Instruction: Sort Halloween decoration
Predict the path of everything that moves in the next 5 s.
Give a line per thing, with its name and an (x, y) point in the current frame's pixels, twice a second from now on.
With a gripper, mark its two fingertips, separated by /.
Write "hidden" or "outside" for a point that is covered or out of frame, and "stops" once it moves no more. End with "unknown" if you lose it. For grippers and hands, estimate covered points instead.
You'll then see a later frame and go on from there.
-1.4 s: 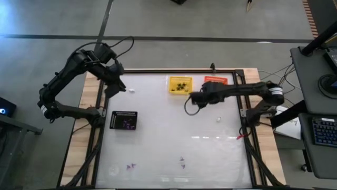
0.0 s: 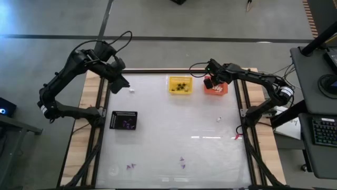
robot's right gripper: (215, 80)/(219, 79) (203, 90)/(206, 89) (195, 111)/(199, 109) (186, 131)/(190, 131) (180, 156)/(184, 156) (181, 165)/(185, 165) (182, 167)/(187, 166) (183, 166)/(186, 166) (184, 166)/(185, 166) (181, 167)/(181, 167) (165, 148)/(165, 148)

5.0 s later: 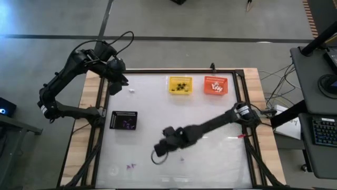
purple bat decoration: hidden hidden hidden (137, 117) (135, 115) (132, 115) (130, 121) stops
robot's left gripper: (128, 82)/(128, 85) (125, 79)/(126, 81) (127, 76)/(128, 78) (127, 74)/(128, 76) (127, 74)/(128, 76) (127, 74)/(128, 76) (127, 74)/(128, 76) (127, 74)/(128, 76) (125, 76)/(127, 79) (126, 82)/(127, 85) (126, 85)/(127, 88)
robot's right gripper: (165, 148)/(165, 148) (153, 123)/(153, 123) (144, 113)/(144, 113) (139, 112)/(139, 112) (136, 114)/(136, 114) (134, 112)/(134, 112) (133, 113)/(133, 113) (132, 115)/(134, 114) (162, 108)/(165, 106) (182, 102)/(184, 100) (192, 97)/(195, 94)

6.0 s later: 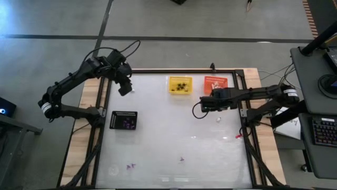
robot's left gripper: (131, 82)/(132, 84) (131, 82)/(132, 84) (131, 82)/(132, 84) (131, 81)/(132, 84) (132, 80)/(133, 83) (132, 80)/(133, 83) (132, 80)/(133, 83) (132, 80)/(133, 82) (132, 80)/(133, 82) (132, 80)/(133, 82) (132, 89)/(134, 91)
robot's right gripper: (214, 107)/(218, 106) (216, 110)/(220, 110) (217, 116)/(220, 116) (218, 120)/(221, 120) (220, 121)/(222, 121) (220, 121)/(220, 121) (216, 111)/(216, 111) (215, 95)/(215, 95) (217, 86)/(217, 86) (220, 83)/(222, 83) (216, 86)/(219, 86)

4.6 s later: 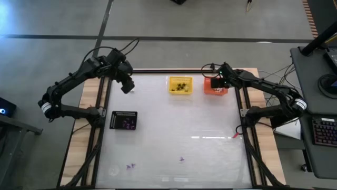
robot's left gripper: (132, 80)/(133, 82) (134, 95)/(135, 97) (131, 122)/(132, 124) (131, 137)/(132, 139) (131, 152)/(133, 155) (133, 161)/(134, 164) (134, 164)/(136, 167) (132, 166)/(134, 168) (132, 169)/(132, 169) (135, 162)/(135, 162) (131, 134)/(131, 134)
robot's right gripper: (220, 83)/(223, 83) (215, 86)/(219, 86) (213, 87)/(216, 87) (206, 95)/(209, 94) (202, 101)/(205, 100) (198, 100)/(200, 98) (200, 103)/(203, 102) stops

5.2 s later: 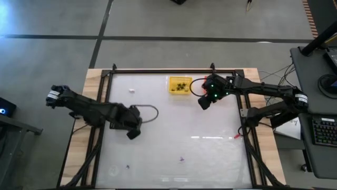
robot's left gripper: (132, 124)/(132, 124) (127, 112)/(127, 112) (130, 119)/(131, 119) (130, 115)/(131, 117) (134, 91)/(135, 93) (130, 82)/(131, 84) (131, 86)/(133, 88) (130, 88)/(131, 90) (130, 90)/(131, 92) stops
robot's right gripper: (199, 103)/(202, 102) (188, 94)/(190, 91) (190, 84)/(192, 83) (191, 81)/(193, 80) stops

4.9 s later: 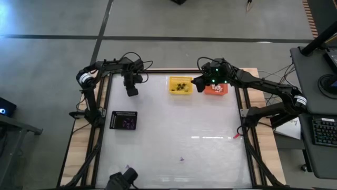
white ghost decoration: hidden hidden hidden (163, 68) (170, 68) (173, 70) (173, 71) hidden hidden hidden hidden
robot's left gripper: (131, 92)/(131, 93) (136, 88)/(136, 88) (149, 79)/(149, 79) (161, 70)/(161, 70) (168, 69)/(168, 69) (173, 72)/(173, 72) (174, 73)/(174, 73) (176, 75)/(176, 75) (176, 74)/(176, 74) (173, 71)/(173, 72) (162, 79)/(163, 81)
robot's right gripper: (191, 82)/(193, 80) (191, 82)/(193, 80) (190, 79)/(192, 77) (184, 71)/(186, 71) (176, 69)/(178, 69) (174, 69)/(176, 69) (174, 70)/(176, 70) (175, 70)/(176, 70) (175, 71)/(175, 71) (176, 71)/(176, 71) (195, 80)/(195, 80)

